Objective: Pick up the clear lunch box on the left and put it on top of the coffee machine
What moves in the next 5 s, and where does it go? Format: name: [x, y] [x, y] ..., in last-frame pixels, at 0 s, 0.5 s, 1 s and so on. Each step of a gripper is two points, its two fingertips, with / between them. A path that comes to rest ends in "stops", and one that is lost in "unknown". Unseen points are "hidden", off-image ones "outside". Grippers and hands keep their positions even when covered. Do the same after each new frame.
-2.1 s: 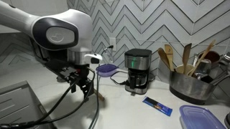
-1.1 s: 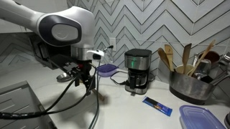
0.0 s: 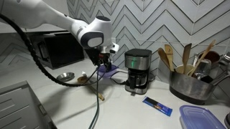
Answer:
clear lunch box with purple lid: [107, 71] [107, 71] [107, 71] [107, 71] [107, 71] [107, 71] [110, 69] [112, 68] [114, 65] [116, 62] [118, 58]
gripper: [107, 72]/[101, 65] [108, 73]/[103, 66] [108, 73]/[103, 66] [110, 75]/[105, 68] [108, 75]/[106, 71] [108, 74]/[107, 72] [110, 72]/[109, 71] [112, 70]/[112, 69] [115, 70]/[114, 69] [120, 67]/[119, 66] [119, 58]/[118, 57]

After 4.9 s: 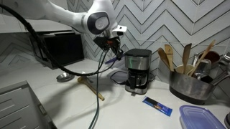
clear lunch box with purple lid: [118, 61] [119, 50] [121, 40] [124, 34] [131, 40] [137, 44] [140, 46] stops
gripper: [120, 60]/[119, 60] [116, 49]/[115, 48] [115, 36]/[114, 35] [125, 32]/[124, 31] [130, 38]/[130, 36] [133, 45]/[133, 43] [136, 47]/[136, 45] [137, 48]/[137, 46] [135, 48]/[136, 44] [133, 46]/[133, 36] [117, 41]/[113, 31]

